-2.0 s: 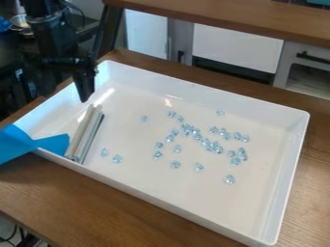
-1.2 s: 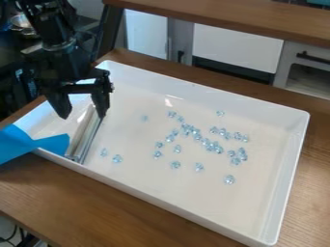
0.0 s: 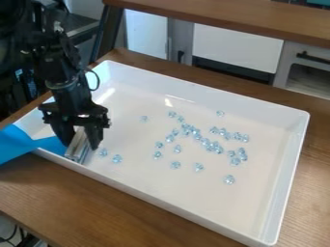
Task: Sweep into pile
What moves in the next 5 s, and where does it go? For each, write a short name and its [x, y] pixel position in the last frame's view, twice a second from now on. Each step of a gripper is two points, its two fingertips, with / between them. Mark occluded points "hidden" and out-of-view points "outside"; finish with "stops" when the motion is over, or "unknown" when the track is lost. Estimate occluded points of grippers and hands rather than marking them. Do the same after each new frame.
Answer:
silver aluminum bar: [85, 135] [90, 136] [102, 140] [113, 137] [139, 136] [170, 136] [201, 137] [232, 139] [255, 134] [238, 104] [199, 116]
blue crystal beads: [197, 142] [197, 142] [197, 142] [198, 140] [202, 139] [212, 141] [223, 142] [245, 143] [254, 143] stops
black robot gripper: [69, 146]/[95, 149] [74, 149]/[93, 154] [86, 153]/[106, 158] [101, 150]/[121, 154] [129, 151]/[150, 152] [162, 152]/[182, 152] [194, 154]/[214, 151] [226, 157]/[247, 154] [249, 153]/[271, 149] [232, 127]/[258, 122] [191, 138]/[216, 135]

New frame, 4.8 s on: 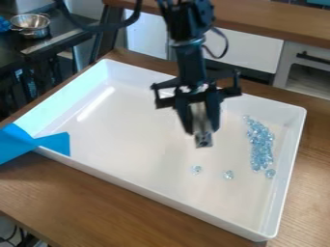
silver aluminum bar: [199, 111] [200, 125] [201, 138] [202, 152] [216, 147] [231, 138] [241, 133] [230, 104] [176, 84] [156, 100] [151, 111]
blue crystal beads: [253, 143] [252, 141] [252, 138] [251, 135] [252, 134] [253, 133] stops
white plastic tray: [171, 142] [170, 141] [168, 139] stops
black robot gripper: [190, 134]/[216, 130] [193, 146]/[218, 141] [197, 158]/[220, 152] [201, 170]/[222, 163] [216, 166]/[236, 158] [232, 157]/[251, 149] [243, 151]/[262, 142] [228, 120]/[249, 111] [170, 103]/[192, 99] [146, 115]/[167, 114] [139, 123]/[159, 125]

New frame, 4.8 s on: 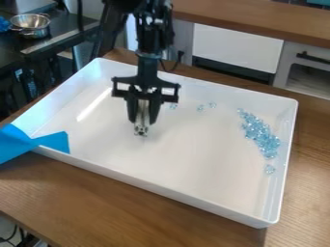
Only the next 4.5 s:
silver aluminum bar: [144, 109] [161, 113] [181, 117] [209, 123] [240, 133] [243, 129] [184, 121] [113, 113] [95, 121] [92, 130]
black robot gripper: [133, 122]/[152, 124] [150, 125]/[169, 127] [170, 129]/[189, 131] [197, 136]/[216, 139] [227, 145]/[247, 149] [231, 142]/[252, 145] [172, 132]/[192, 136] [101, 123]/[119, 128] [77, 127]/[102, 136] [68, 134]/[99, 144]

